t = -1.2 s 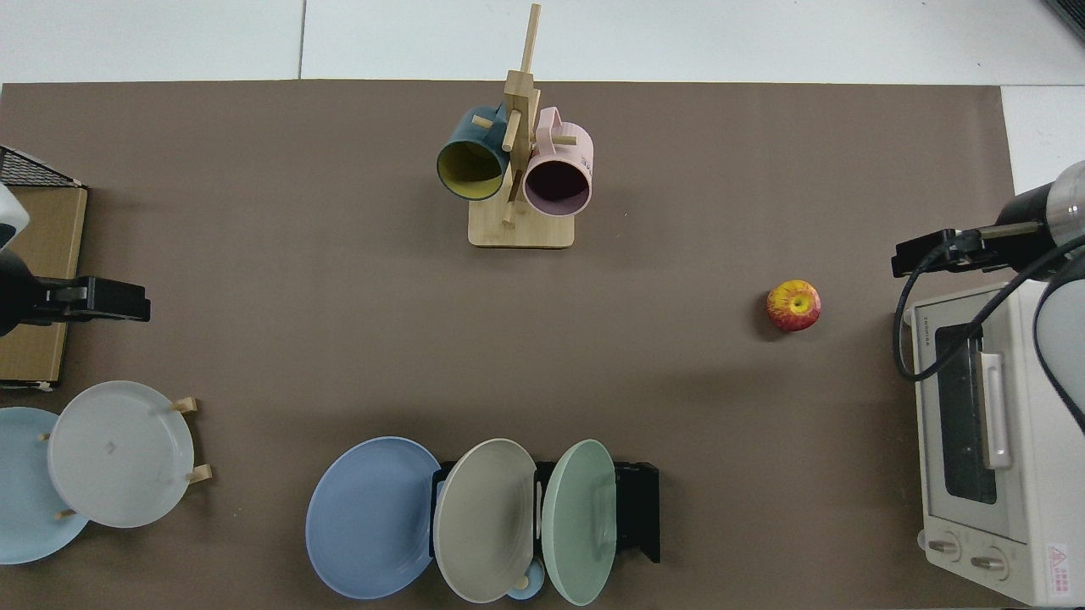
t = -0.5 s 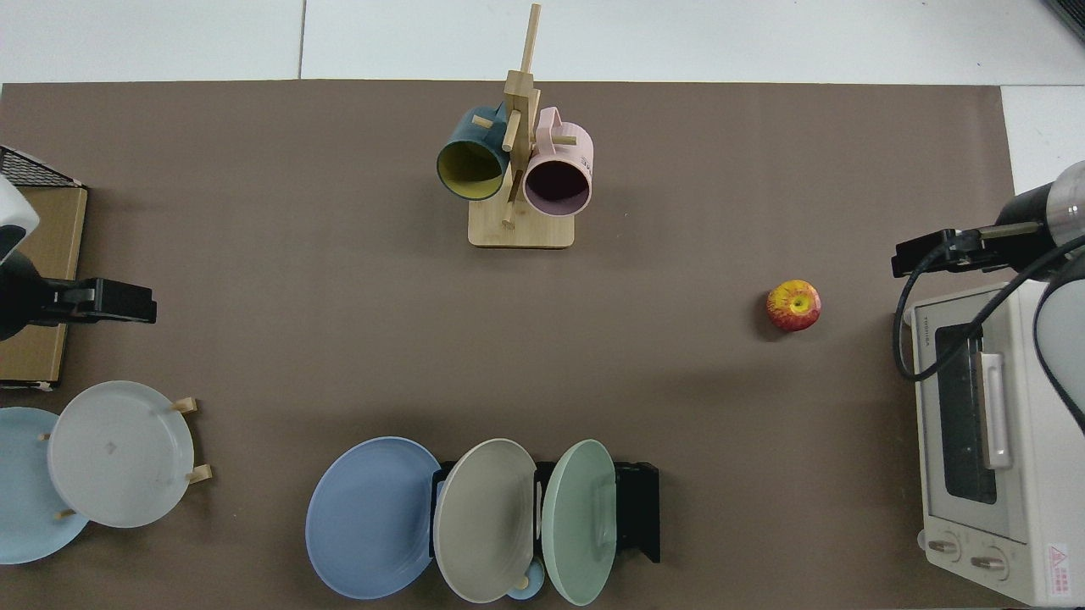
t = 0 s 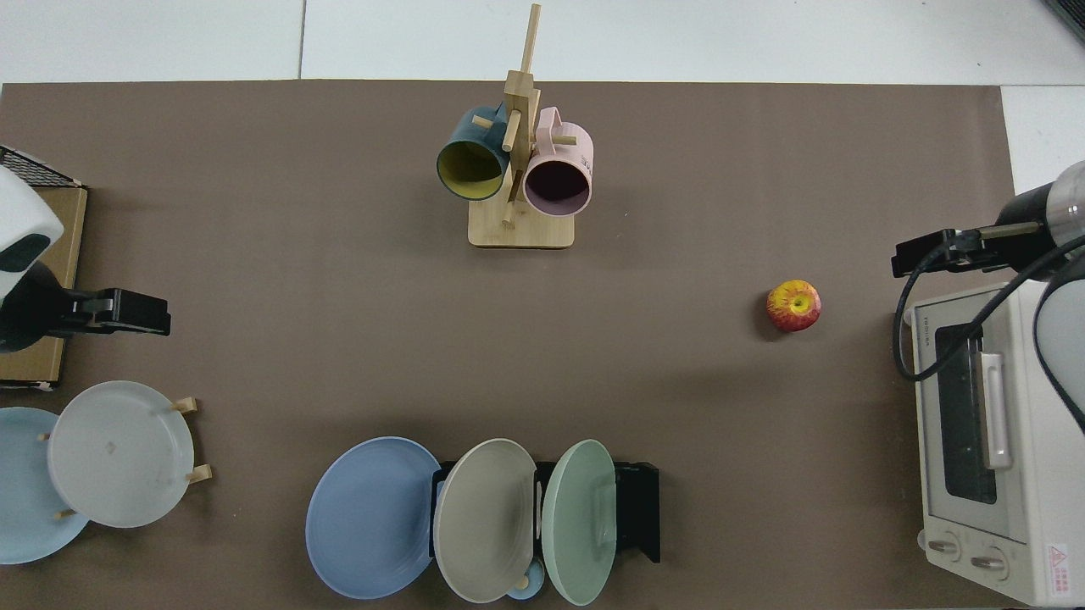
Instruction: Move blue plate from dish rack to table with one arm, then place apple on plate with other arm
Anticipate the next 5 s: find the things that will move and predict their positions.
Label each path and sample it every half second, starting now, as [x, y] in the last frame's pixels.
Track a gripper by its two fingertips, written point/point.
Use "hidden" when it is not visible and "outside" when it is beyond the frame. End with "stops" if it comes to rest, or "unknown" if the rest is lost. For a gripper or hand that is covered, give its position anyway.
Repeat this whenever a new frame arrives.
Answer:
blue plate: [373, 517] [373, 517] [373, 517] [373, 517] [373, 517] [373, 517] [374, 516] [379, 515] [370, 512] [360, 469] [367, 369]
red-yellow apple: [793, 305] [793, 305] [793, 305] [793, 305] [793, 305] [793, 305] [793, 305] [793, 305] [794, 304] [799, 295] [817, 269]
robot's left gripper: [195, 346]/[103, 355] [311, 451]/[218, 459] [297, 493]/[205, 510] [341, 505]/[258, 521] [354, 512]/[277, 522] [344, 511]/[285, 515] [331, 510]/[303, 512] [325, 512]/[315, 512] [322, 529]/[314, 530] [286, 499]/[278, 501] [313, 383]/[306, 386]
robot's right gripper: [987, 262]/[903, 268] [987, 262]/[903, 268] [987, 262]/[903, 268] [987, 262]/[903, 268] [968, 261]/[885, 267] [871, 277]/[804, 283] [832, 283]/[772, 290] [822, 293]/[764, 300] [812, 305]/[767, 310] [816, 289]/[773, 294] [839, 266]/[793, 271]

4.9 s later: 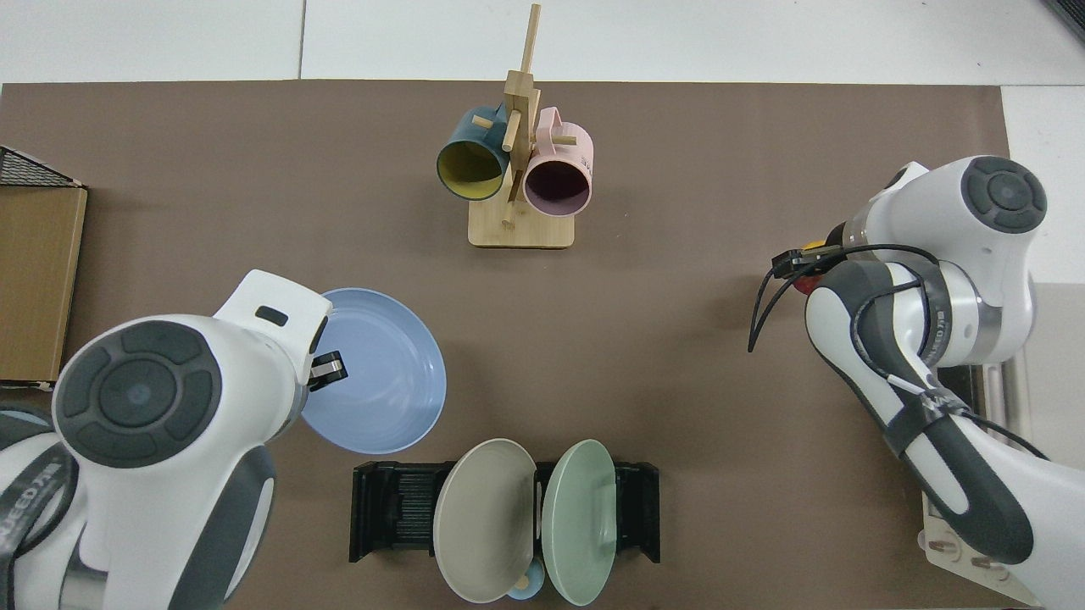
blue plate: [364, 371] [432, 353] [519, 337] [525, 347] [527, 356] stops
red-yellow apple: [815, 269] [843, 269] [876, 272] [872, 273] [827, 282] [738, 295] [664, 310] hidden hidden [522, 356] [522, 356]
robot's left gripper: [288, 399]/[281, 401] [385, 353]/[379, 357] [473, 366]/[468, 369] [478, 374]/[473, 377] [491, 367]/[454, 388] [453, 344]/[391, 371] [351, 337]/[274, 362] [265, 343]/[180, 363] [217, 350]/[127, 365] [220, 351]/[130, 365] [227, 339]/[140, 355]
robot's right gripper: [832, 268]/[787, 273] [876, 270]/[825, 275] [889, 272]/[836, 277] [885, 273]/[832, 278] [848, 280]/[795, 285] [759, 293]/[708, 295] [649, 320]/[600, 319] [562, 349]/[517, 343] [552, 361]/[499, 350] [588, 319]/[524, 310] [755, 242]/[688, 244]

